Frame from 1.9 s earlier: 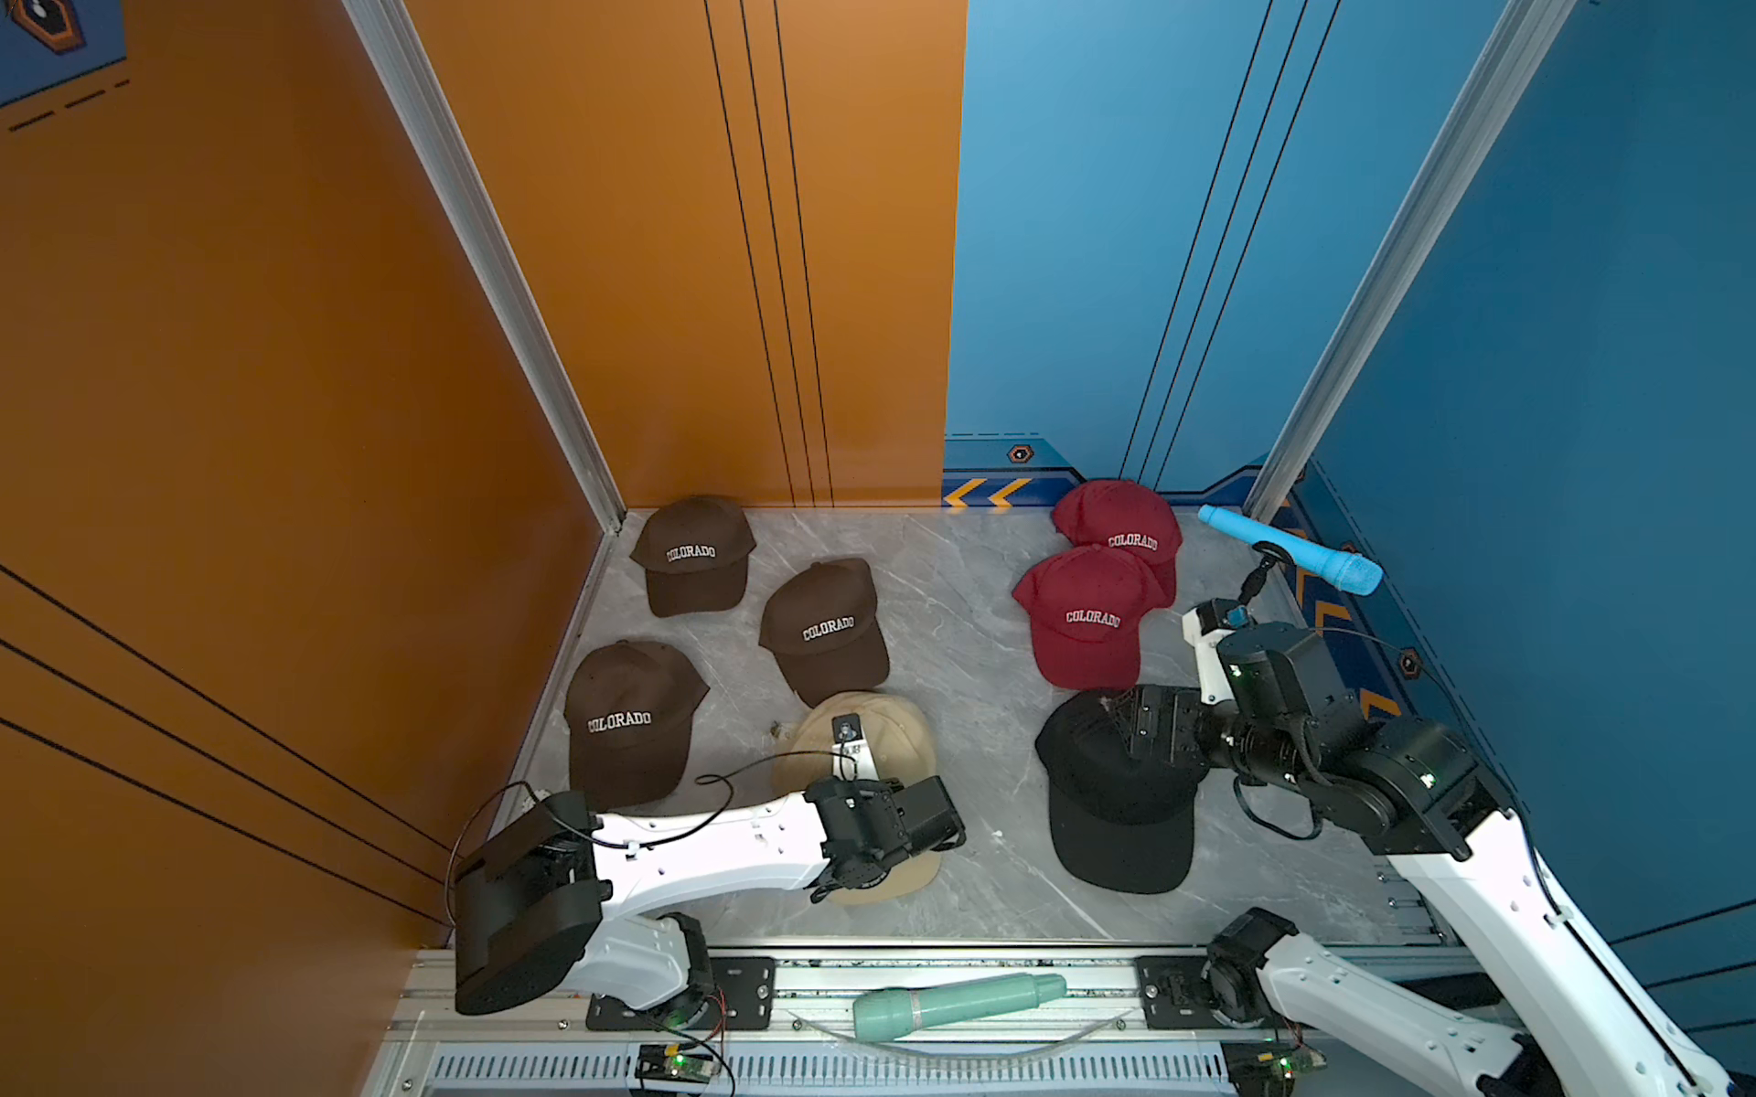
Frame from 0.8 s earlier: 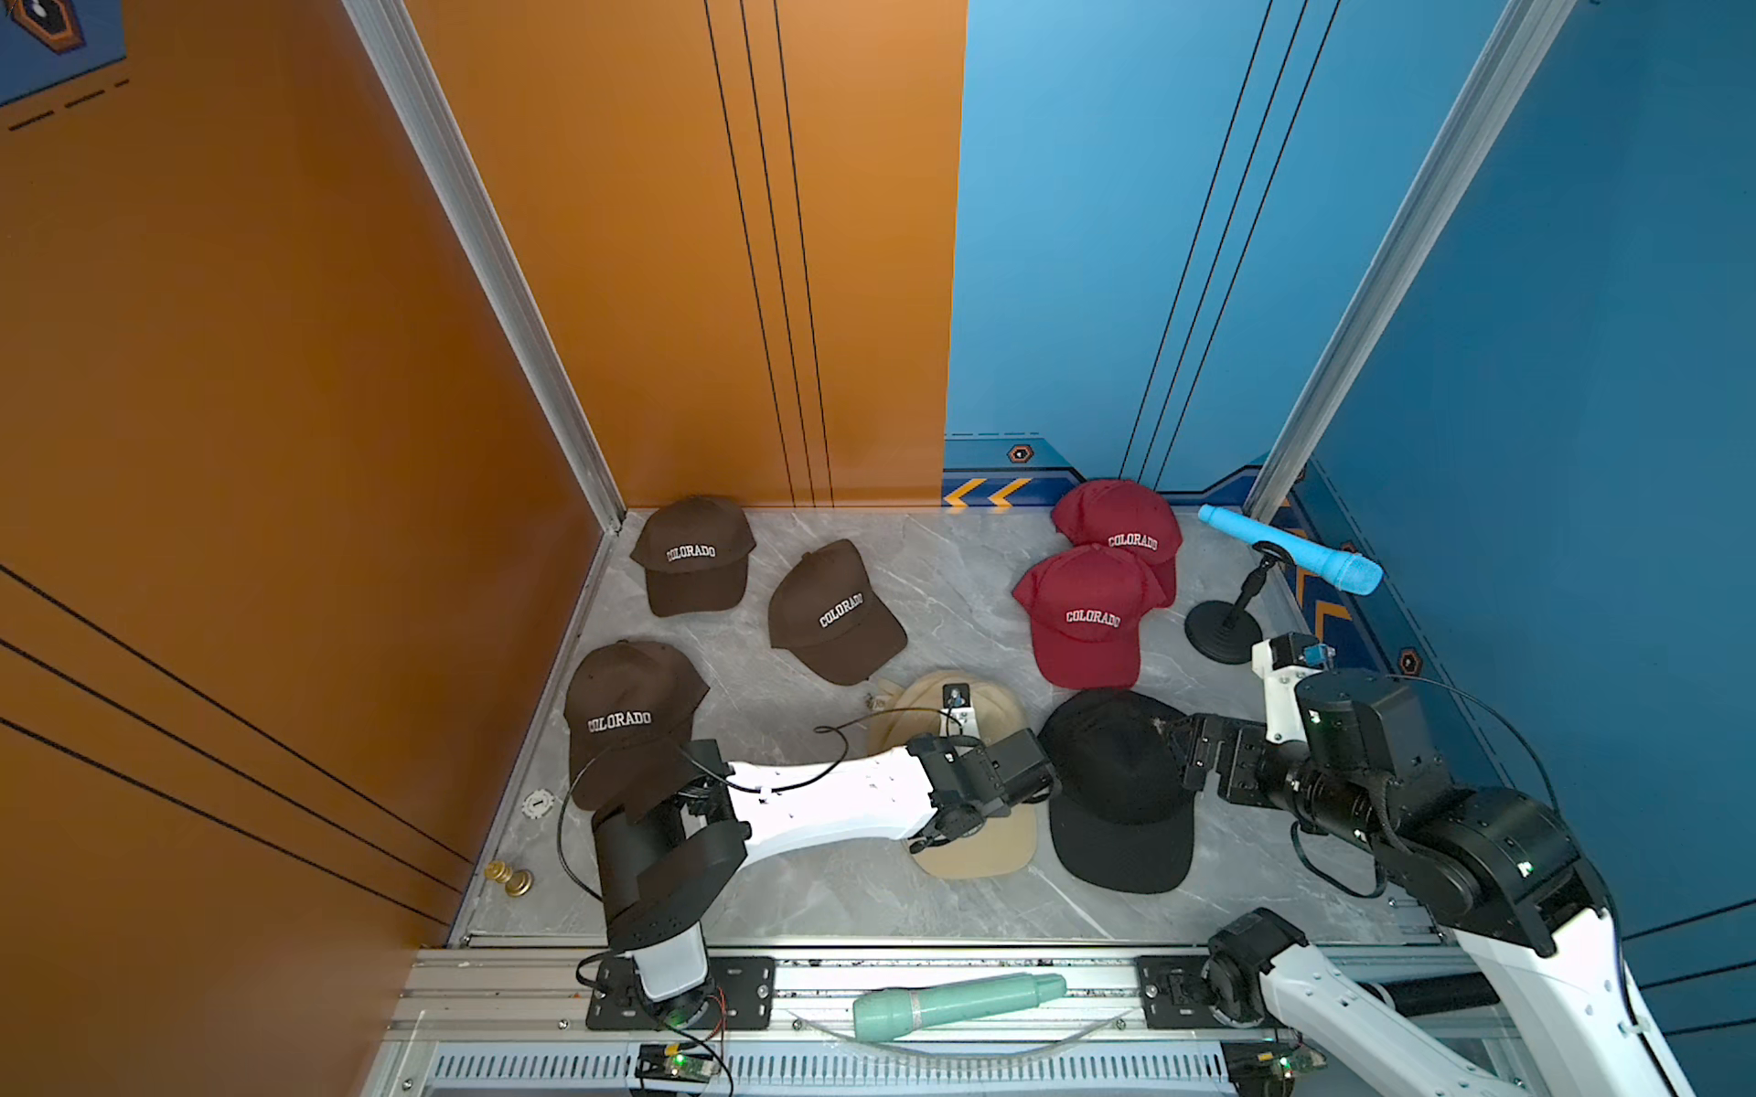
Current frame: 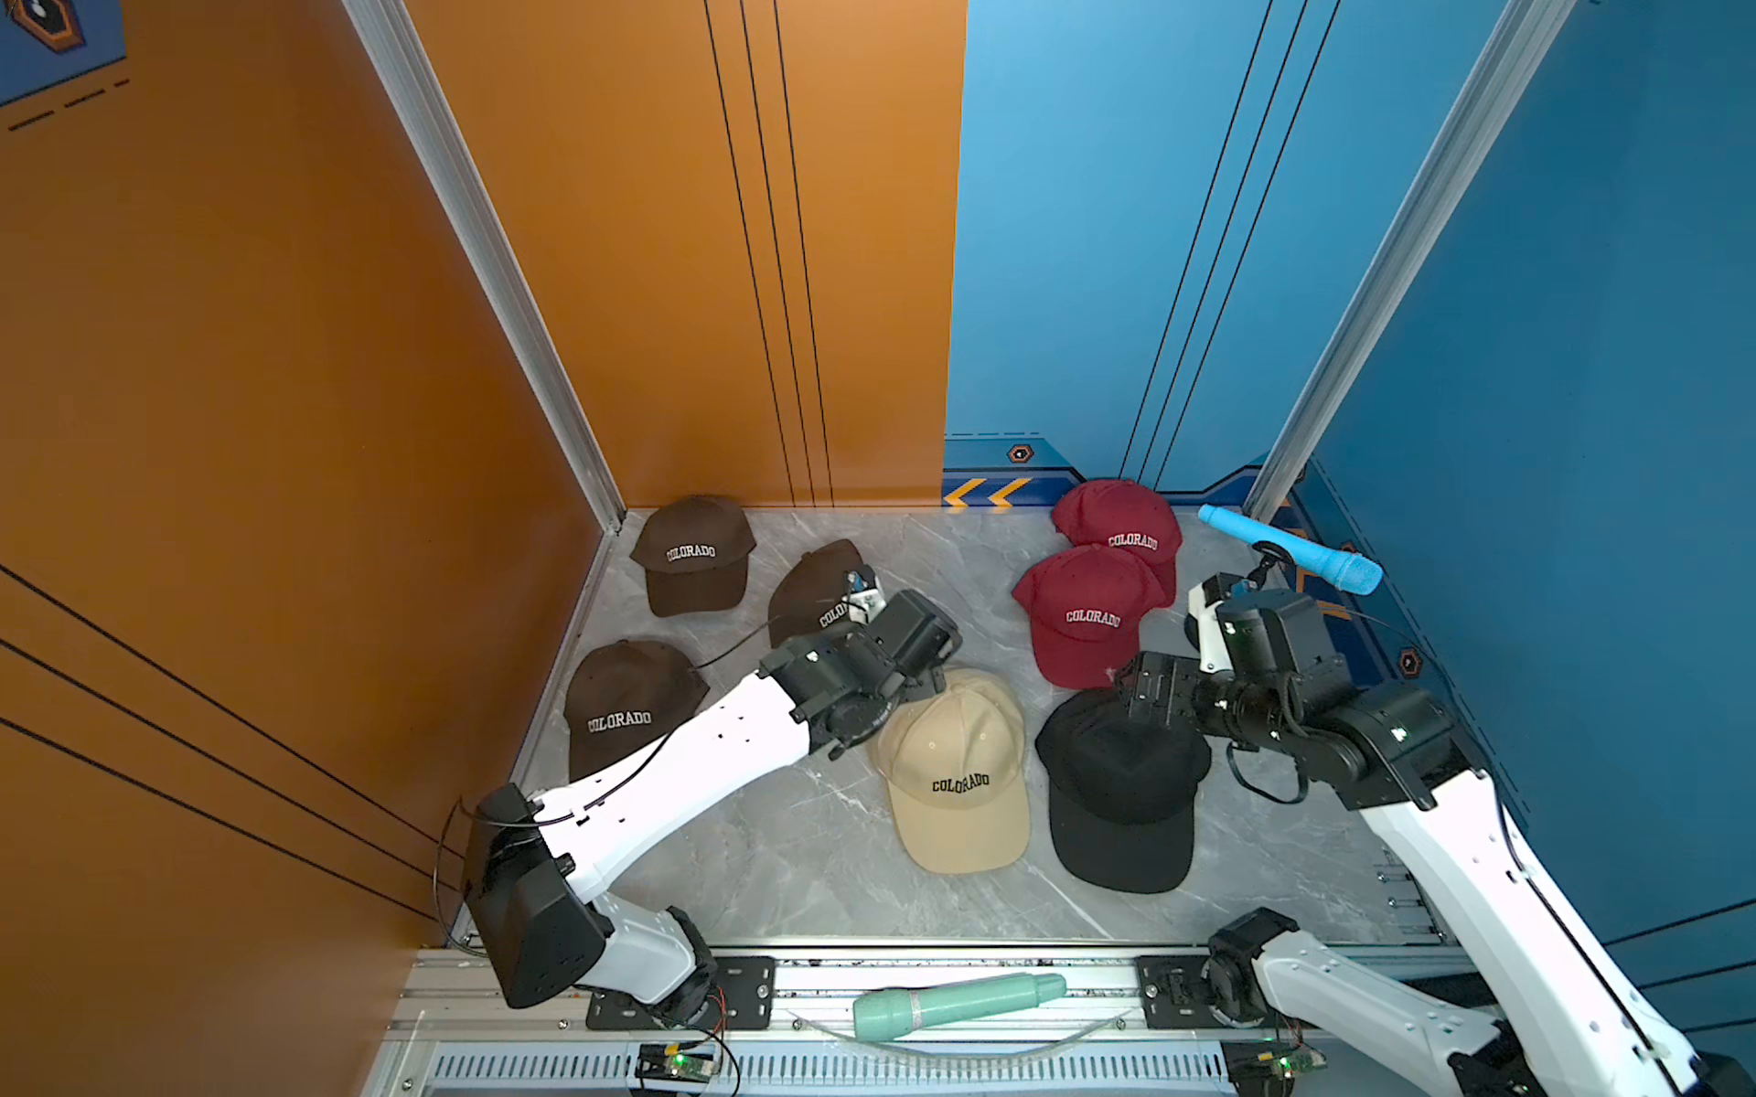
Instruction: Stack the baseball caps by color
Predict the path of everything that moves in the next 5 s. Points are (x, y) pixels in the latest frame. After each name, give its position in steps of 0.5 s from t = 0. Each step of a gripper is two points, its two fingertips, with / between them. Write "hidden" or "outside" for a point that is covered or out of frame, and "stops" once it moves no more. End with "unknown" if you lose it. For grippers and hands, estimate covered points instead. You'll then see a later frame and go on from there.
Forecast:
brown baseball cap: (834, 612) (834, 612) (834, 612) (823, 615) (812, 619) stops
robot's left gripper: (866, 667)/(924, 653) (851, 596)/(902, 582) (902, 609)/(943, 596) (881, 636)/(921, 624) (851, 639)/(893, 626) (836, 654)/(879, 643) (818, 663)/(862, 652) (787, 630)/(856, 610) (671, 652)/(746, 616) (577, 718)/(645, 663) (579, 678)/(645, 636)
robot's right gripper: (1117, 679)/(1195, 691) (1033, 606)/(1106, 614) (1065, 562)/(1134, 580) (1079, 564)/(1146, 584) (1080, 565)/(1146, 585) (1082, 574)/(1148, 594) (1080, 574)/(1145, 594) (1058, 560)/(1120, 579) (976, 524)/(1036, 537) (944, 540)/(1002, 550) (954, 537)/(1010, 548)

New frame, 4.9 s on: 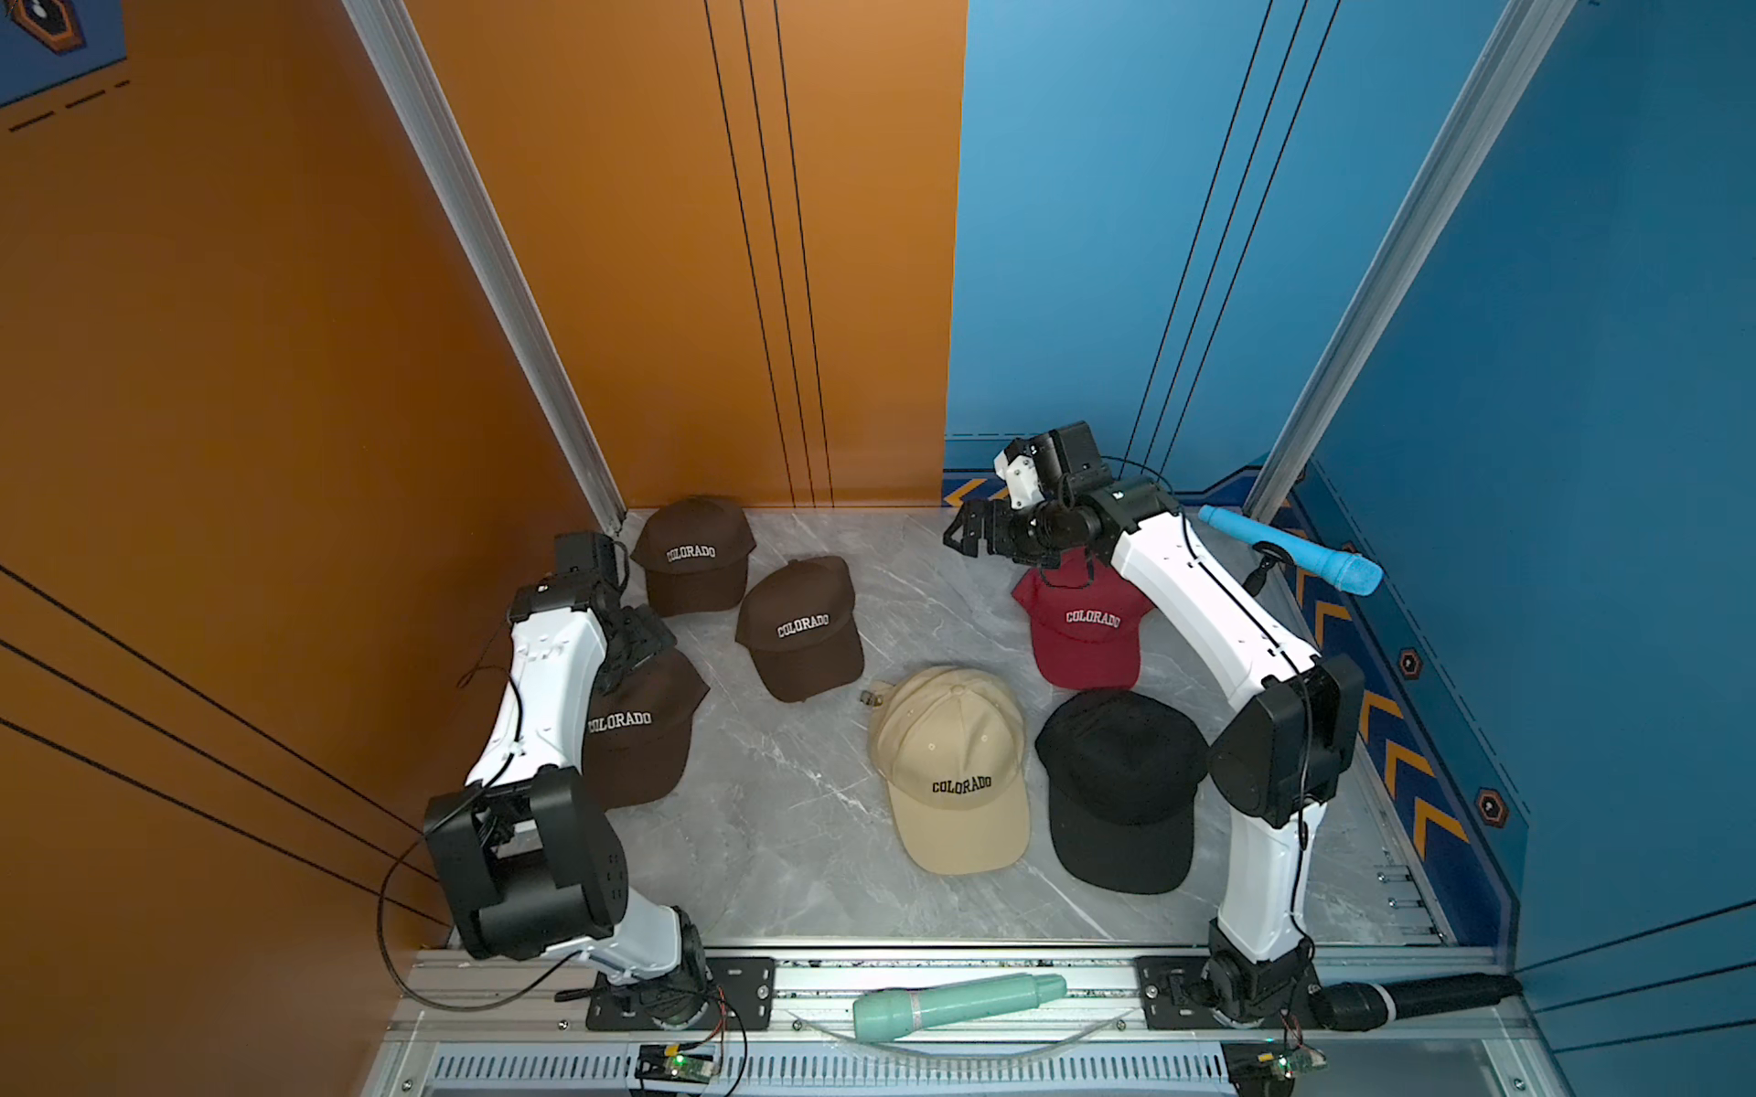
robot's left gripper: (586, 693)/(650, 649) (574, 668)/(642, 638) (573, 673)/(639, 644) (594, 647)/(647, 626) (608, 648)/(646, 634) (624, 647)/(659, 637) (626, 652)/(650, 647) (634, 650)/(635, 649) (608, 651)/(660, 643) (595, 687)/(668, 671) (605, 685)/(674, 669)
robot's right gripper: (947, 538)/(1004, 548) (973, 548)/(1030, 559) (987, 545)/(1044, 558) (990, 550)/(1046, 564) (995, 560)/(1052, 574) stops

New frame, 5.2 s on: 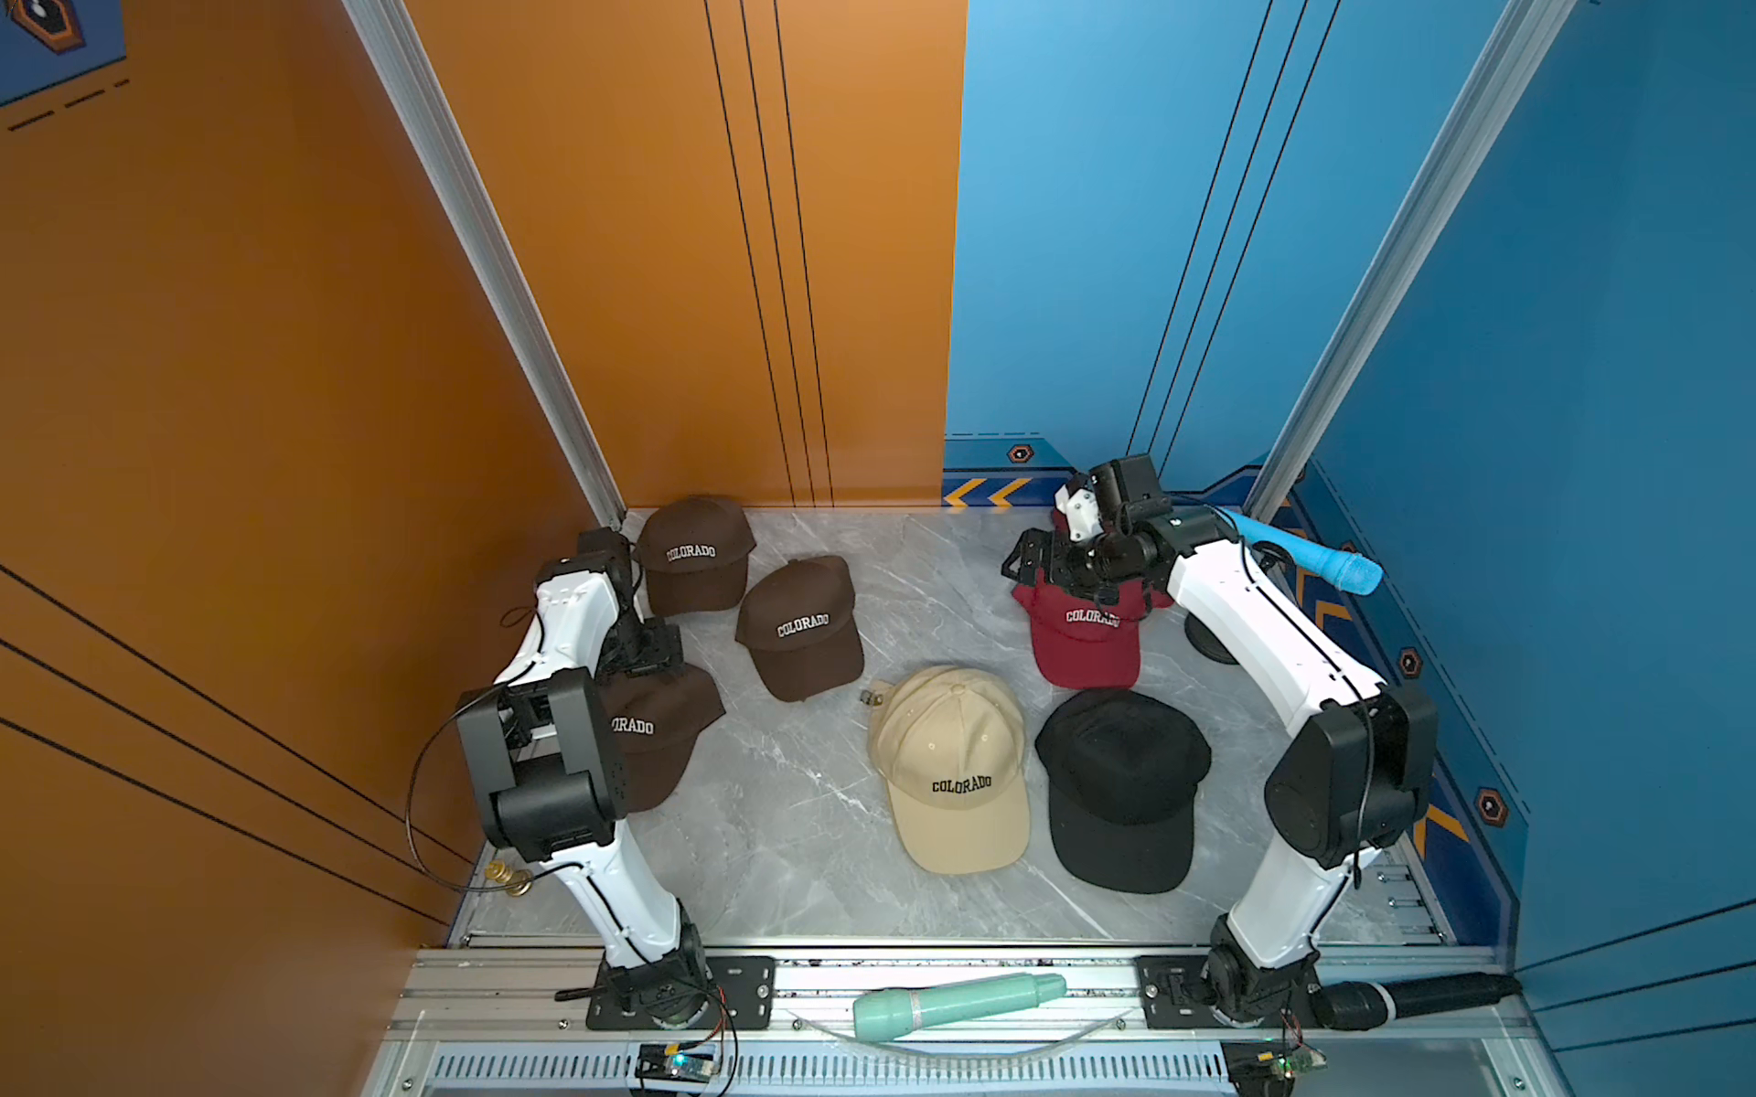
brown baseball cap: (639, 735) (629, 740) (605, 751) (588, 764) (585, 770) (584, 771) (584, 771) (584, 771) (584, 771) (598, 757) (661, 735)
robot's left gripper: (610, 684)/(673, 670) (640, 689)/(669, 684) (648, 690)/(671, 687) (597, 705)/(641, 687) (582, 789)/(647, 736) (587, 790)/(645, 732) (568, 788)/(623, 723) (562, 824)/(596, 748) (545, 830)/(570, 753) (564, 805)/(586, 733) (632, 772)/(657, 705)
robot's right gripper: (1005, 570)/(1062, 585) (1017, 571)/(1074, 587) (1019, 570)/(1077, 586) (1018, 573)/(1075, 589) (1002, 567)/(1059, 579) (1002, 562)/(1059, 573) (987, 558)/(1044, 568) (981, 566)/(1039, 573) (965, 553)/(1026, 554) (976, 562)/(1039, 561) (984, 571)/(1049, 569)

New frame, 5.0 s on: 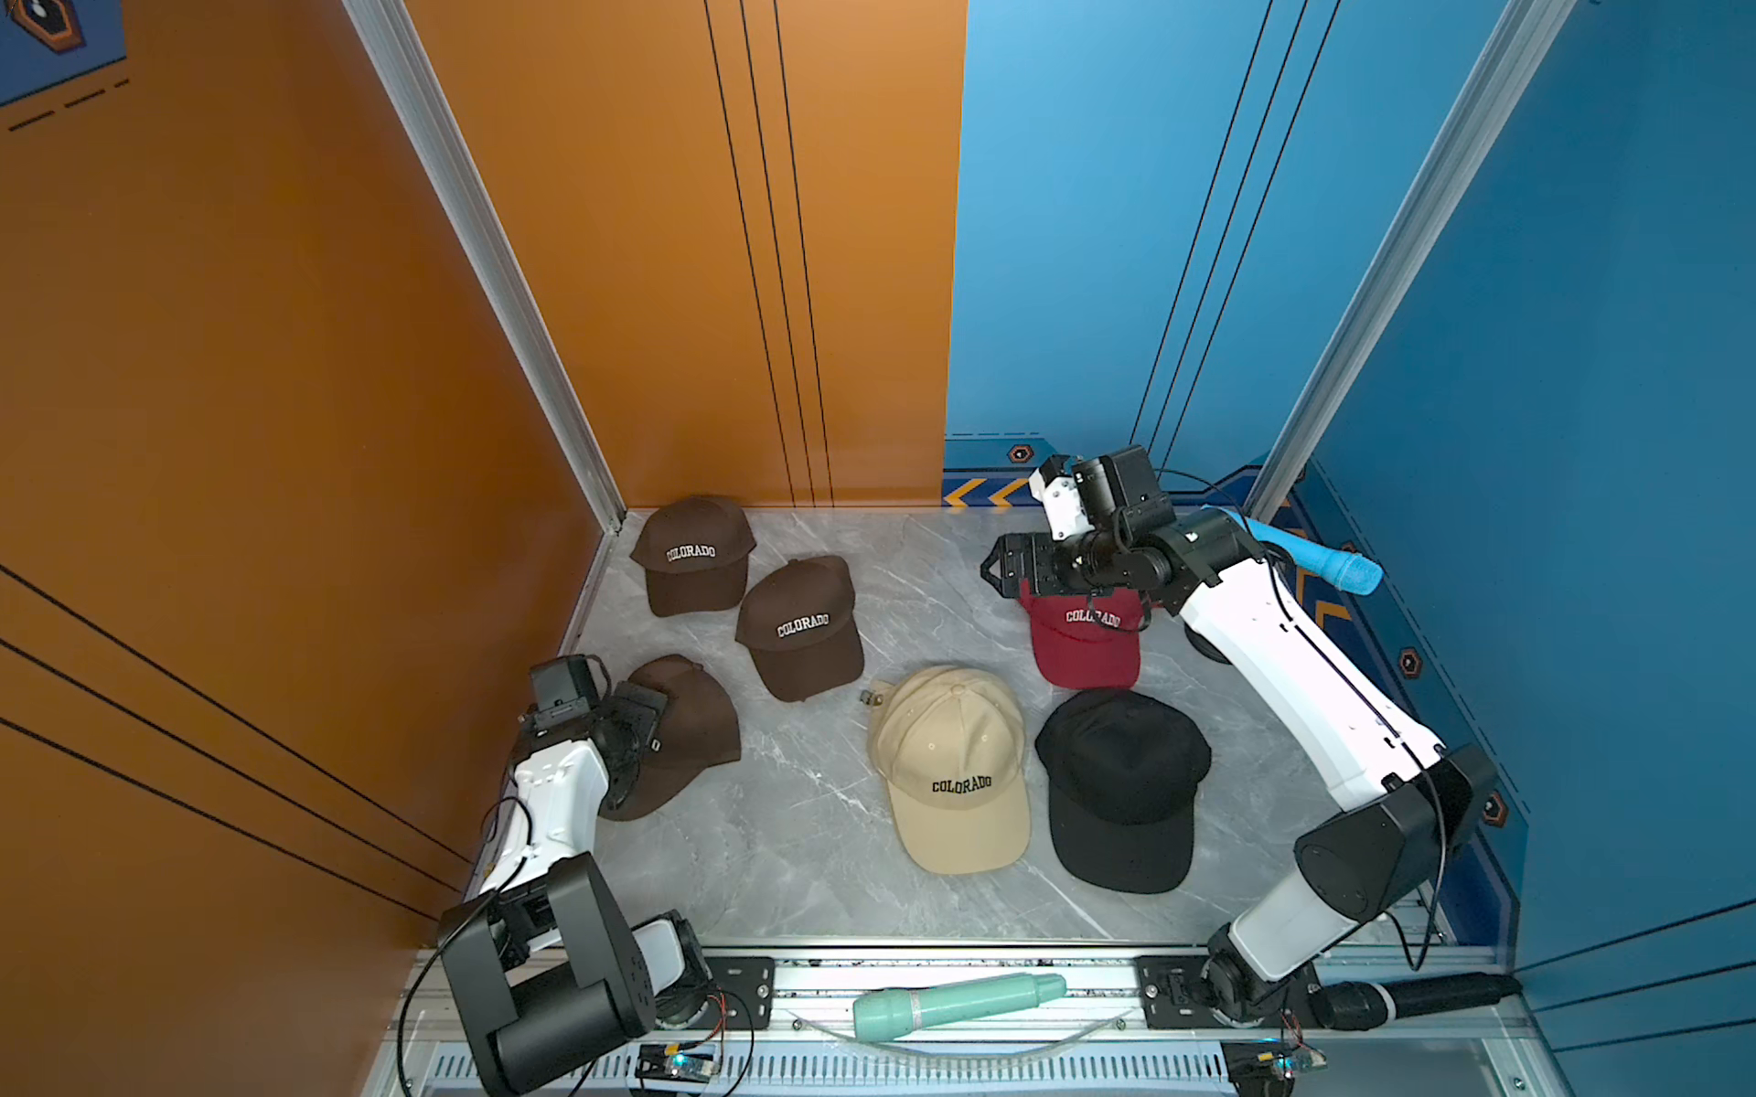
brown baseball cap: (661, 735) (674, 733) (678, 732) (678, 732) (678, 732) (670, 713) (656, 693) (653, 667) (694, 615) (735, 562) (763, 562)
robot's left gripper: (632, 772)/(657, 705) (633, 765)/(660, 696) (623, 815)/(646, 741) (623, 830)/(639, 755) (629, 827)/(641, 763) (639, 791)/(641, 757) (641, 753)/(641, 745) (638, 720)/(638, 718) (626, 654)/(626, 652) (748, 609)/(749, 607) (768, 609)/(768, 608)
robot's right gripper: (984, 571)/(1049, 569) (991, 587)/(1054, 587) (995, 598)/(1054, 604) (1038, 590)/(1091, 609) (1057, 592)/(1109, 615) (1060, 590)/(1112, 613) (1066, 577)/(1118, 599) (1050, 568)/(1104, 584) (1042, 573)/(1100, 585) (1054, 571)/(1114, 583) (1090, 563)/(1153, 578)

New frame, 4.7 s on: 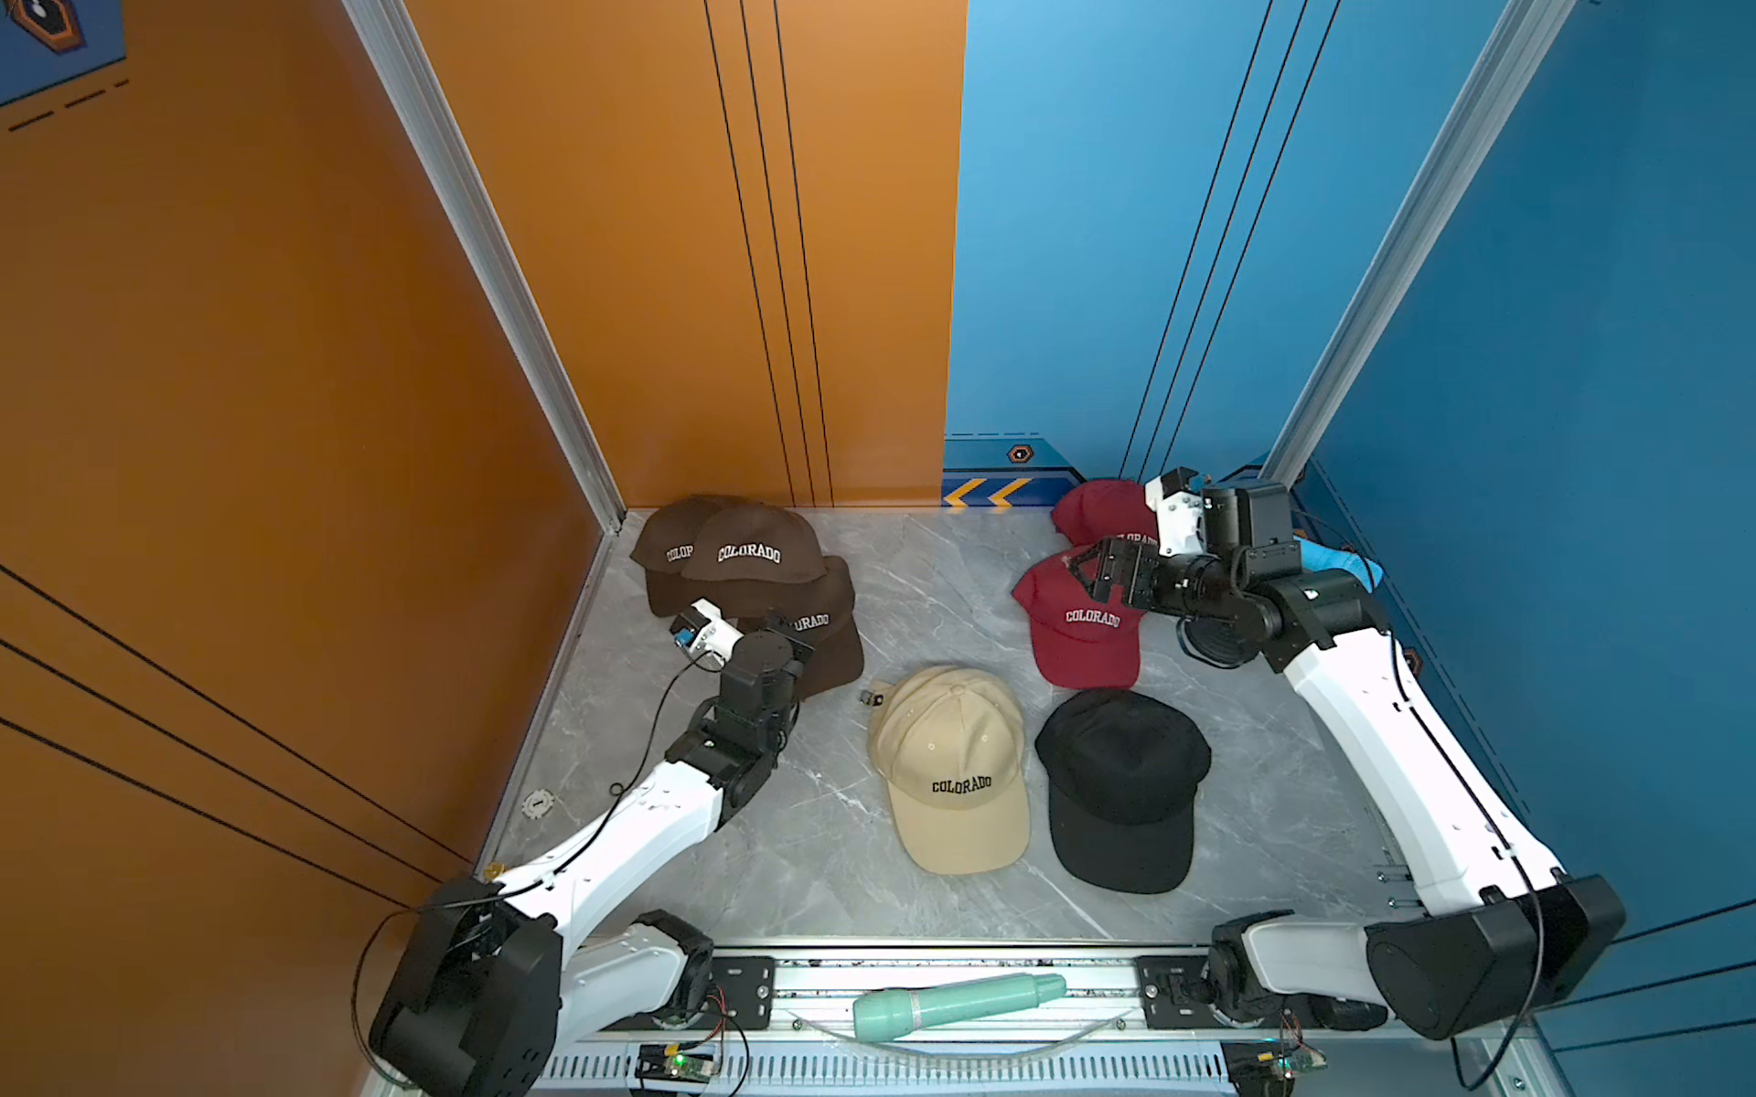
brown baseball cap: (752, 565) (771, 560) (786, 566) (798, 580) (810, 575) (818, 567) (819, 596) (813, 626) stops
robot's left gripper: (776, 613)/(777, 612) (797, 594)/(798, 592) (825, 594)/(826, 593) (832, 620)/(833, 618) (843, 627)/(844, 626) (842, 597)/(843, 596) (852, 635)/(852, 633) (843, 672)/(853, 653) (846, 675)/(868, 632) (814, 657)/(841, 611) (845, 686)/(879, 641)
robot's right gripper: (1073, 565)/(1134, 579) (1096, 574)/(1161, 589) (1116, 585)/(1185, 599) (1109, 588)/(1178, 601) (1108, 586)/(1177, 598) (1105, 587)/(1174, 599) (1106, 592)/(1174, 604) (1093, 594)/(1161, 604) (1087, 593)/(1156, 602) (1077, 580)/(1144, 589) (1063, 577)/(1128, 585)

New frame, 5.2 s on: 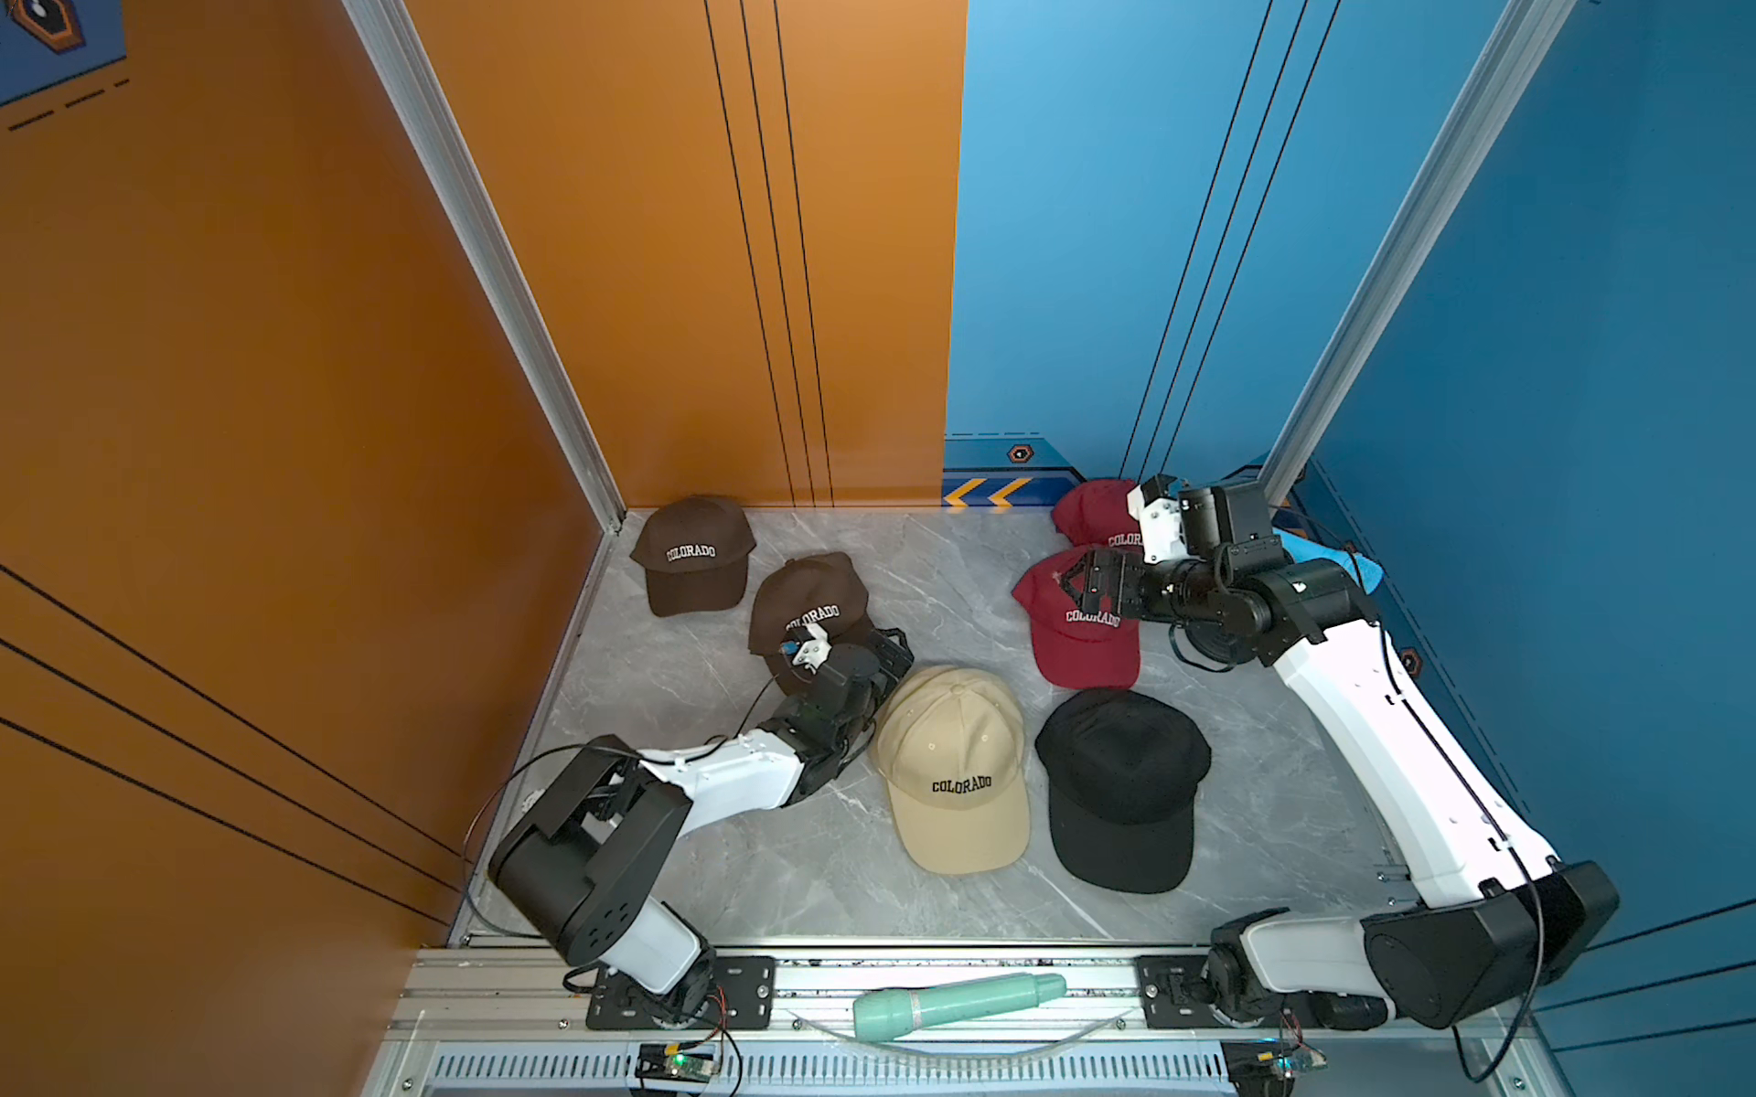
robot's left gripper: (870, 678)/(903, 634) (908, 639)/(938, 595) (744, 678)/(766, 631) (727, 698)/(748, 659) (661, 565)/(697, 508) (664, 534)/(715, 499) (652, 524)/(705, 498) (659, 545)/(712, 523) (669, 581)/(724, 563) (682, 673)/(710, 619) (691, 640)/(696, 588)
robot's right gripper: (1063, 581)/(1129, 590) (1092, 588)/(1159, 600) (1076, 581)/(1140, 594) (1015, 569)/(1076, 574) (990, 563)/(1052, 566) (987, 556)/(1050, 560) (996, 548)/(1058, 555) (998, 556)/(1061, 564) (1000, 570)/(1063, 578) (1019, 574)/(1083, 582) (1046, 577)/(1110, 589)

